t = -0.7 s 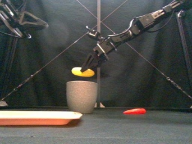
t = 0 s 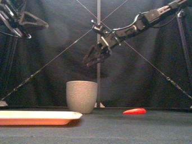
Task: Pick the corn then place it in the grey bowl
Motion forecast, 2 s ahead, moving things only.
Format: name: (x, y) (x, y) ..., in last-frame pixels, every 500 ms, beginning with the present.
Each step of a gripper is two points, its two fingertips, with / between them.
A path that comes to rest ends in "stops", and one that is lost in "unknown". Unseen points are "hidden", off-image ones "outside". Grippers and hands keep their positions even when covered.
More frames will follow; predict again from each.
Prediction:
left gripper: (48, 26)/(47, 27) (48, 26)/(47, 27) (48, 23)/(47, 25) (48, 21)/(47, 23) (48, 19)/(47, 21)
right gripper: (83, 63)/(87, 66) (107, 24)/(106, 33) (123, 17)/(120, 28) (140, 10)/(134, 23) (154, 5)/(145, 19)

